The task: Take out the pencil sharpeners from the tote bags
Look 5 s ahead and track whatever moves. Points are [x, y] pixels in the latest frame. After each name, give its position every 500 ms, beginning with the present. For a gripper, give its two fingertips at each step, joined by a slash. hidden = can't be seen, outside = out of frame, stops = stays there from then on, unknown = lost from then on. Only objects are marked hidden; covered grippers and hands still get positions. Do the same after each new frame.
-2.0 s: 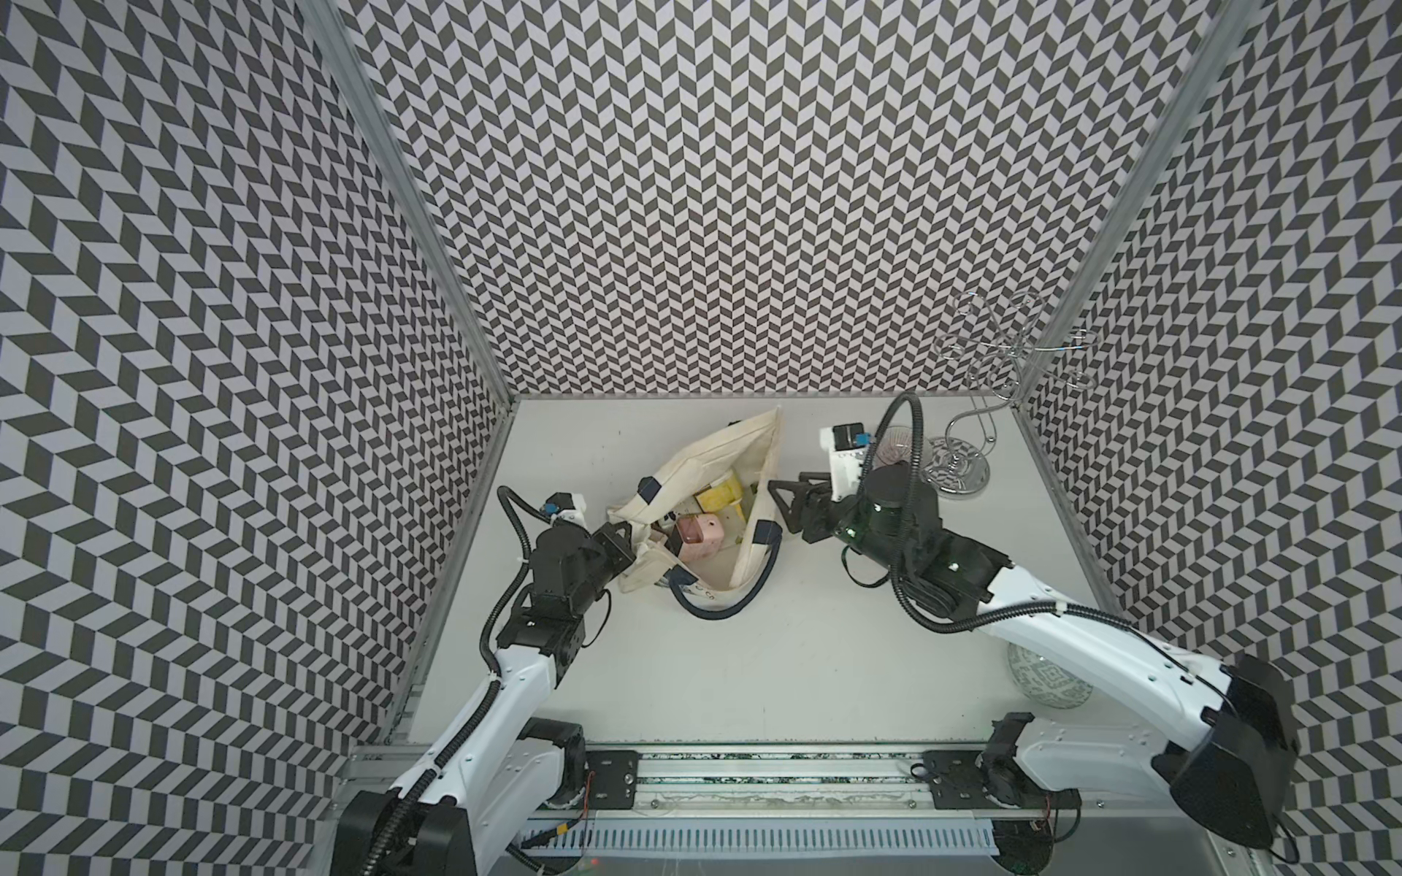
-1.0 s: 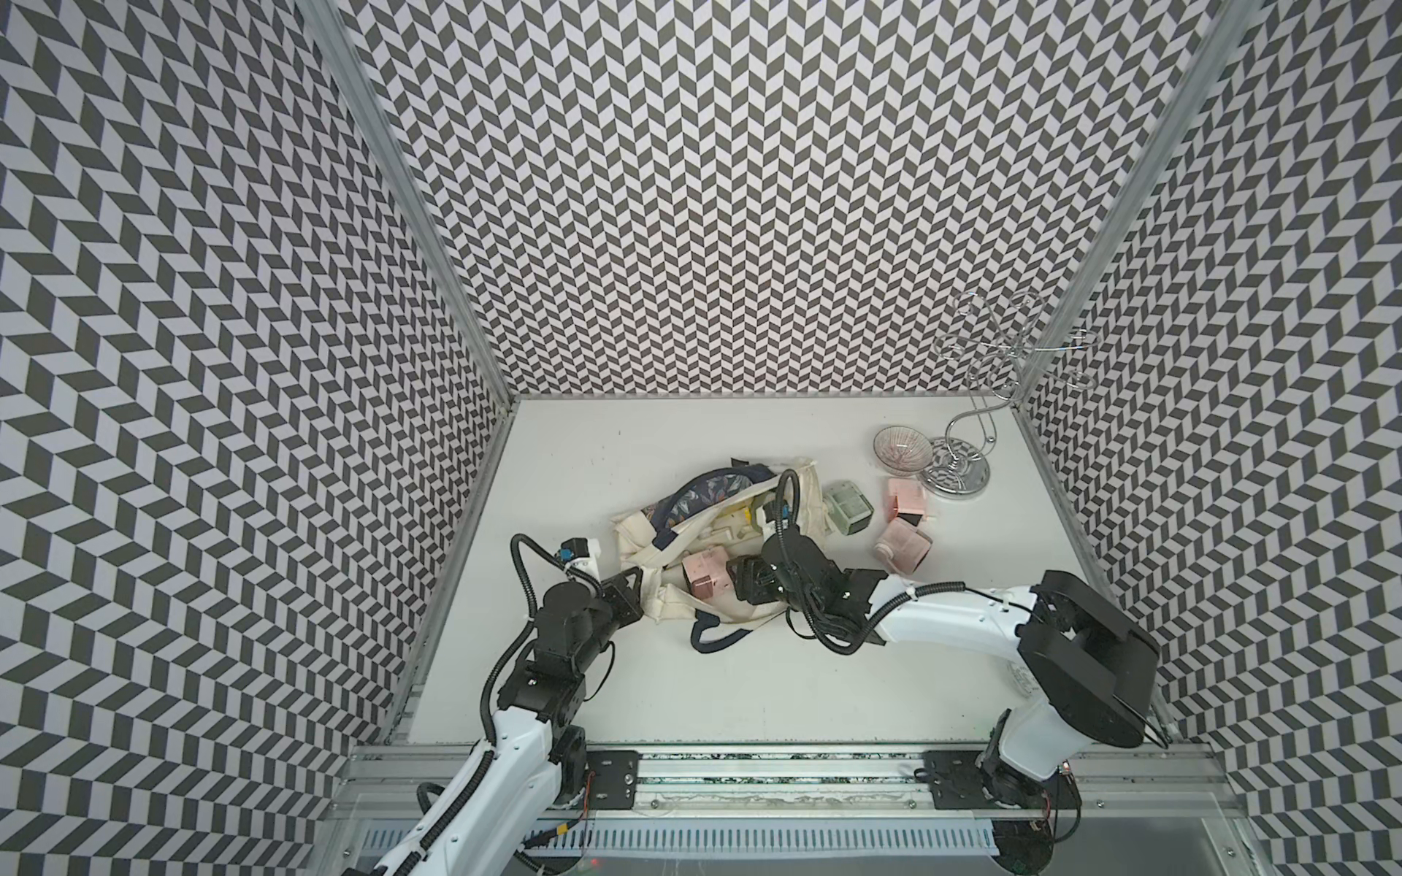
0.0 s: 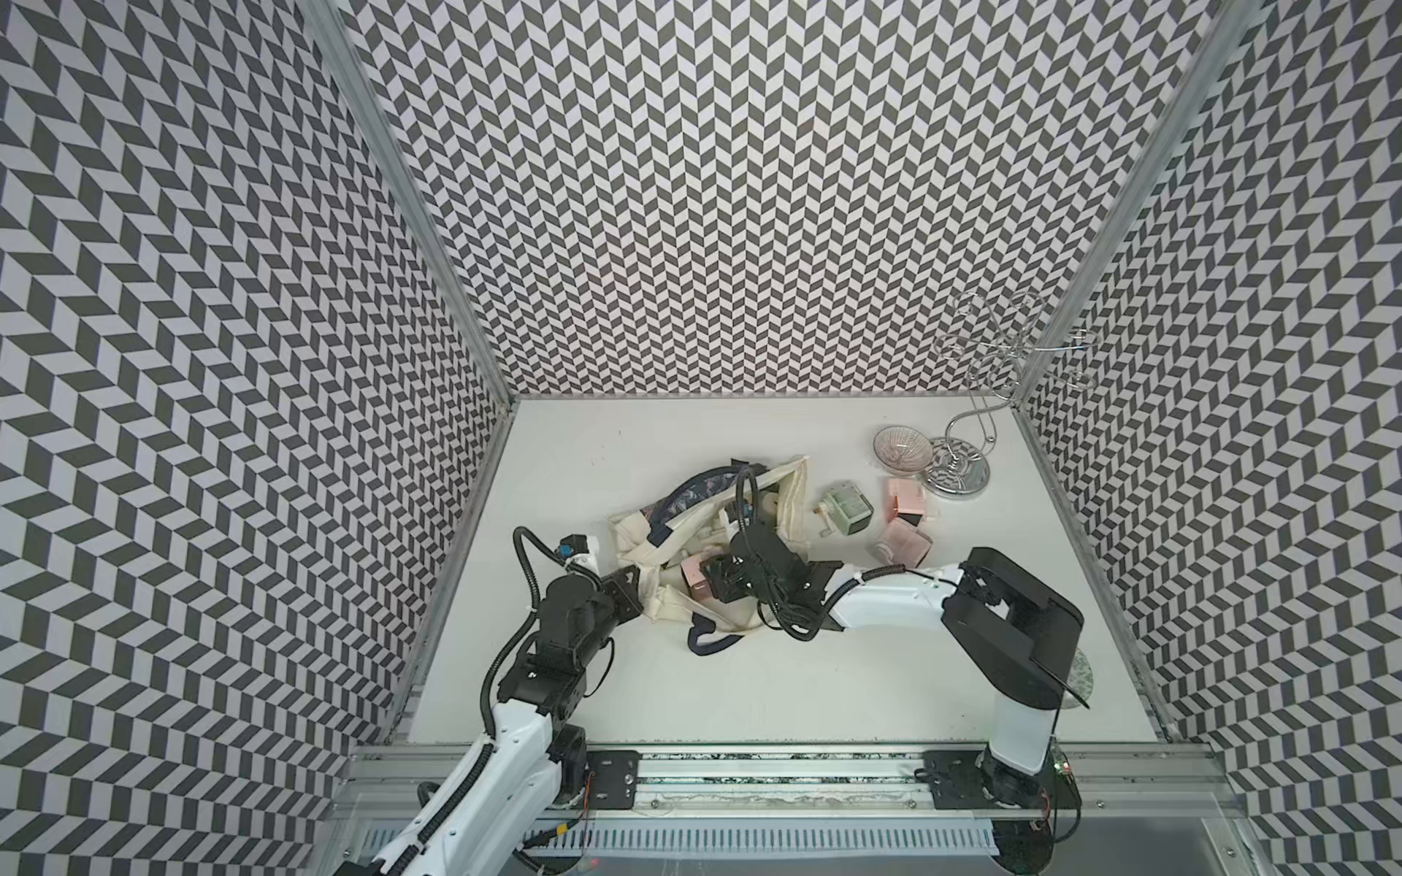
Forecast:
pink pencil sharpener: [701, 576] [701, 574] [691, 576] [692, 580] [725, 548] [803, 525] [922, 528] [944, 550] hidden hidden [962, 541]
right gripper: [710, 591]/[703, 561] [720, 587]/[707, 557] [684, 599]/[677, 571] [687, 600]/[681, 570] [712, 575]/[714, 545] [779, 555]/[782, 524] [891, 554]/[904, 521] [918, 564]/[939, 535] [935, 542]/[959, 512] [930, 530]/[954, 504] [922, 501]/[943, 471]

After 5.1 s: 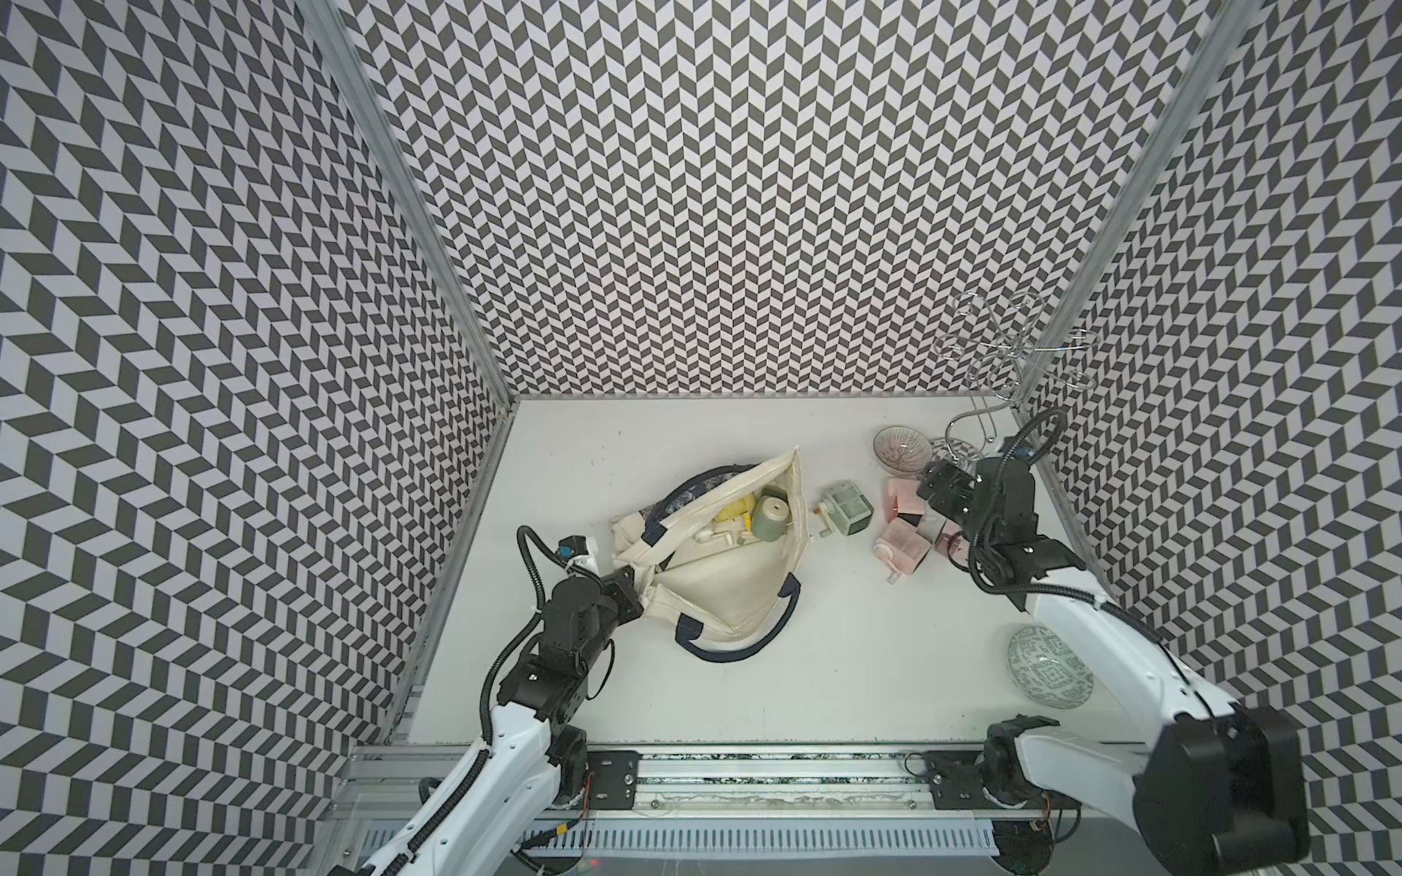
green pencil sharpener: [771, 512] hidden hidden hidden hidden hidden [771, 532] [762, 534] [777, 522] [863, 466] [875, 536]
right gripper: [920, 493]/[940, 462] [777, 540]/[771, 508] [729, 549]/[718, 518] [729, 537]/[723, 509] [727, 523]/[725, 494] [739, 531]/[735, 502] [757, 548]/[754, 518] [751, 552]/[761, 525] [767, 540]/[784, 514] [859, 495]/[856, 462] [871, 553]/[874, 523]

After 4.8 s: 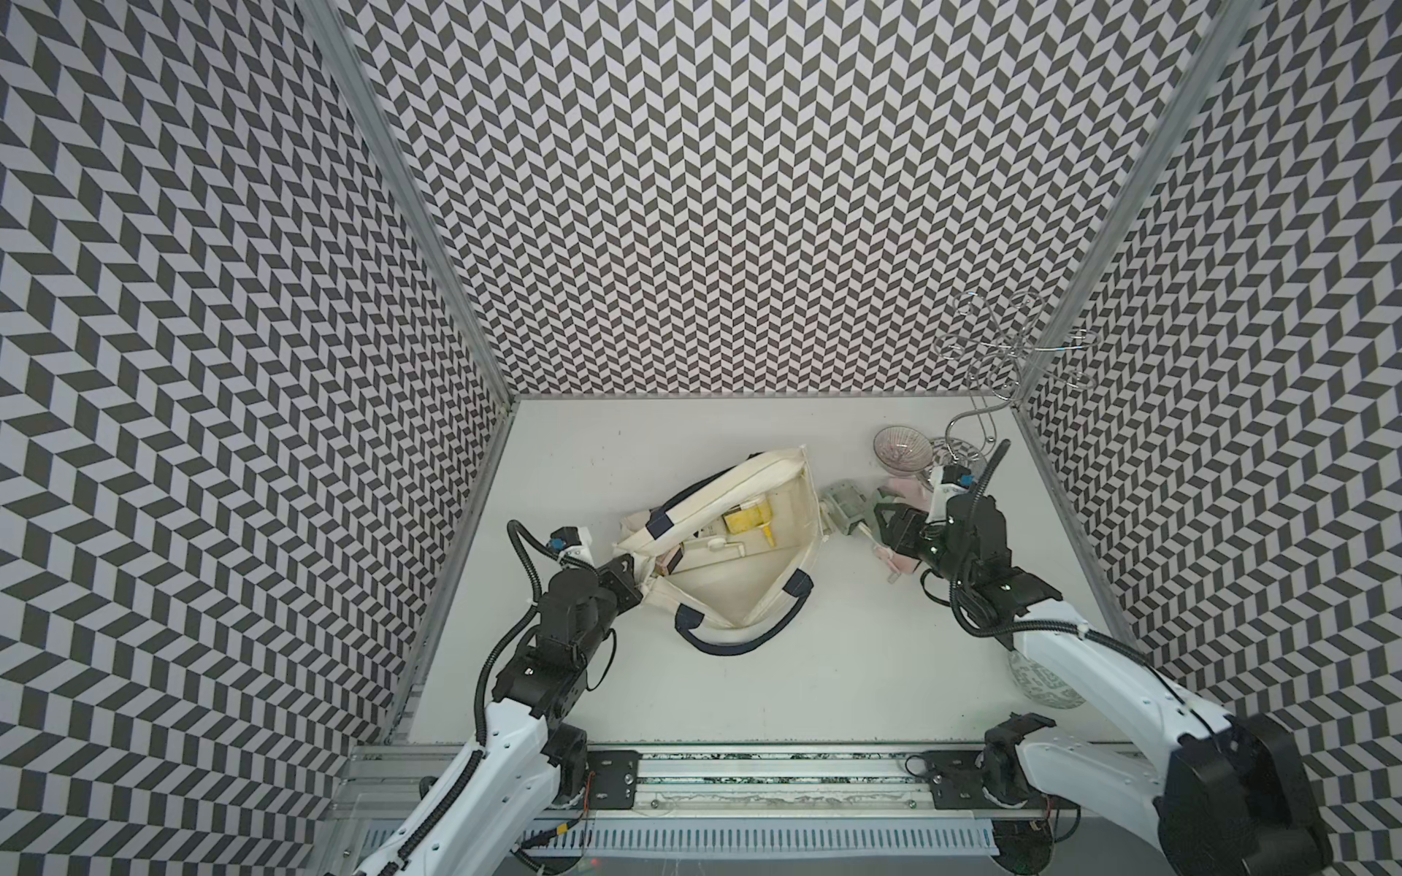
green pencil sharpener: [887, 517] [856, 565] [856, 567] [854, 569] [850, 574] [850, 580] [841, 576] [852, 572] stops
right gripper: [883, 539]/[881, 506] [854, 574]/[863, 547] [852, 574]/[865, 547] [852, 578]/[865, 554] [843, 578]/[861, 554] [843, 578]/[865, 561] [835, 574]/[861, 558] [863, 574]/[856, 545] [872, 545]/[854, 499] [784, 591]/[771, 556] [733, 604]/[723, 574]

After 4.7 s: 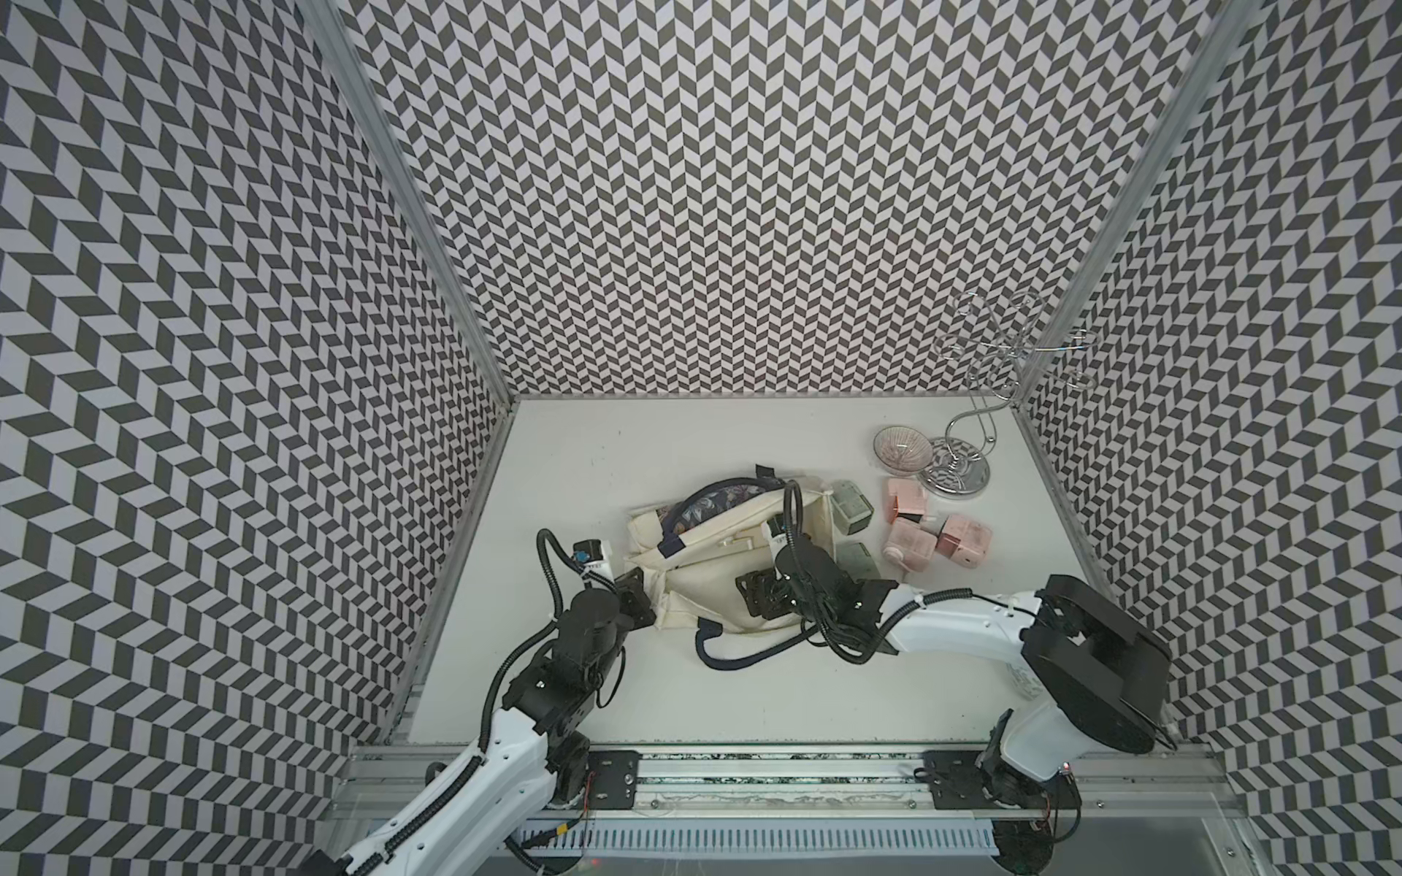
cream tote bag with navy handles: [729, 558] [728, 555] [726, 551] [717, 548] [704, 544] [702, 542] stops
yellow pencil sharpener: hidden hidden [756, 512] [747, 515] [735, 513] [732, 512] [729, 515] hidden hidden hidden [721, 516]
right gripper: [749, 609]/[738, 578] [723, 601]/[713, 572] [696, 592]/[687, 565] [671, 594]/[664, 567] [663, 589]/[659, 560] [678, 587]/[675, 555] [699, 576]/[694, 542] [700, 545]/[702, 516] [705, 523]/[716, 495] stops

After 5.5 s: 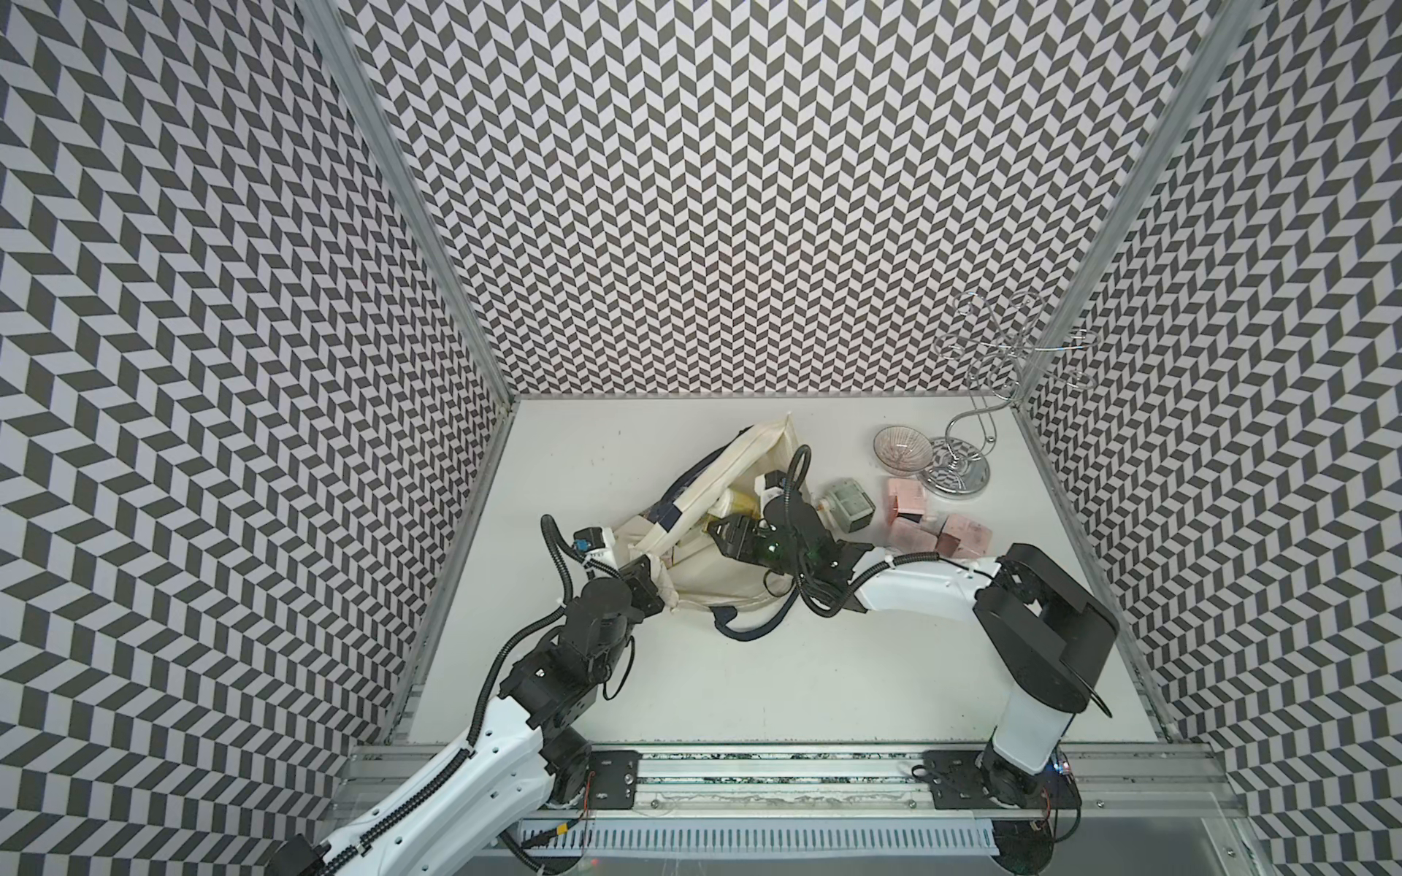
yellow pencil sharpener: [734, 510] [765, 502] [867, 509] [929, 565] hidden hidden [946, 587] hidden hidden [946, 587] [946, 587]
right gripper: [716, 541]/[729, 515] [743, 531]/[773, 515] [839, 533]/[874, 523] [904, 593]/[936, 574] [908, 598]/[938, 573] [912, 592]/[939, 566] [911, 580]/[936, 552] [832, 558]/[831, 527] [736, 591]/[720, 561] [694, 574]/[689, 544] [676, 554]/[678, 522]

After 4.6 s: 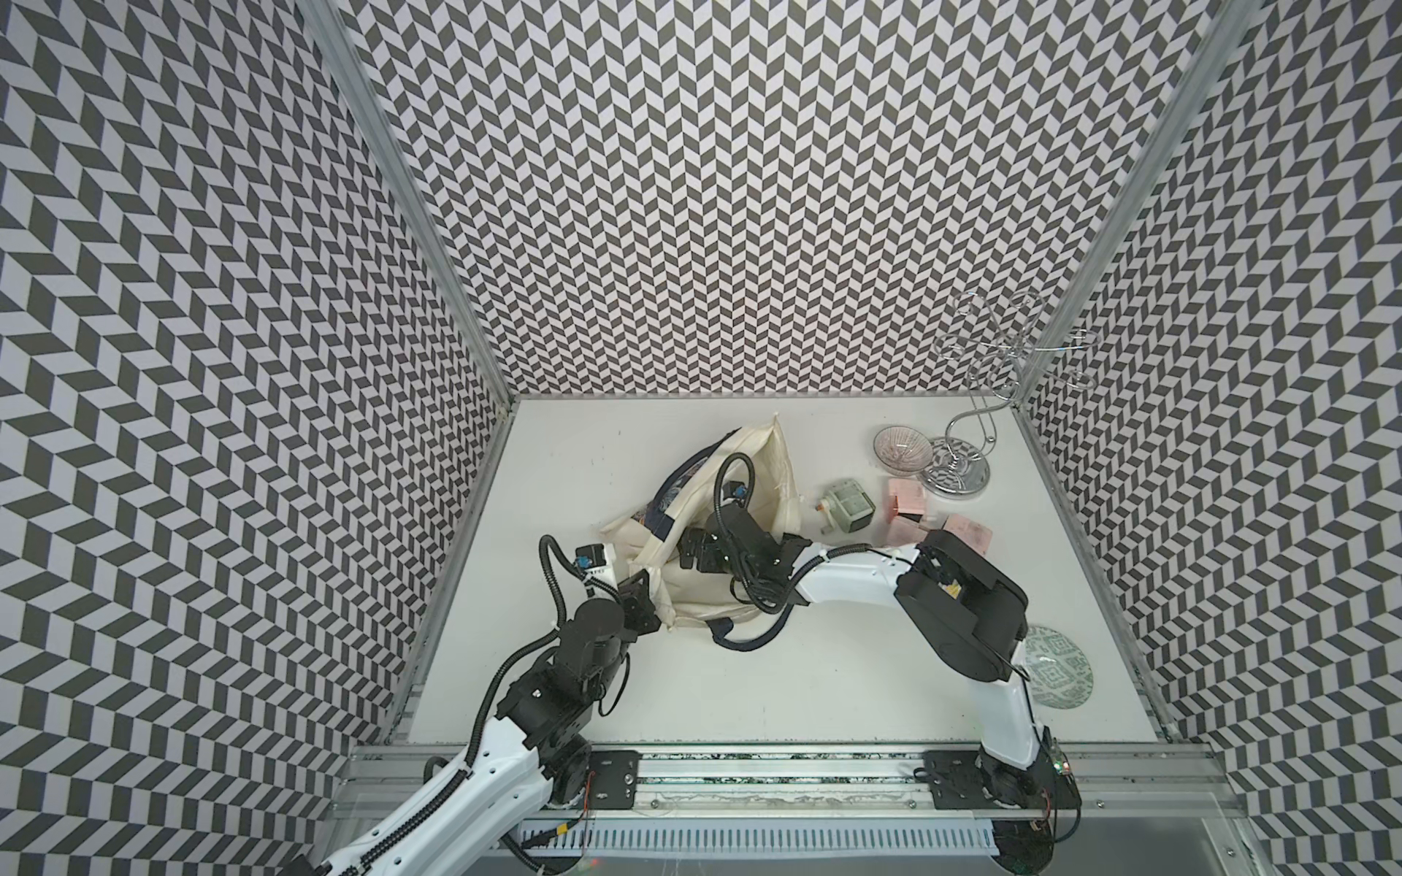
cream tote bag with navy handles: [705, 534] [688, 526] [683, 525] [706, 522] [727, 500] [750, 504] [747, 513] [744, 523] [735, 516] [725, 502] [718, 512]
left gripper: [644, 574]/[651, 583] [641, 578]/[648, 585] [640, 581]/[646, 588] [640, 544]/[647, 552] [649, 465]/[655, 475] [670, 427]/[674, 437] [667, 475]/[672, 485] [665, 523]/[669, 532] [663, 541]/[667, 549] stops
right gripper: [683, 565]/[681, 534] [673, 550]/[676, 518] [679, 535]/[687, 504] [713, 530]/[715, 502] [725, 543]/[716, 511] [719, 563]/[718, 531] [703, 558]/[706, 526] [687, 552]/[694, 521] [676, 545]/[683, 514] [669, 540]/[673, 509] [674, 554]/[675, 523]

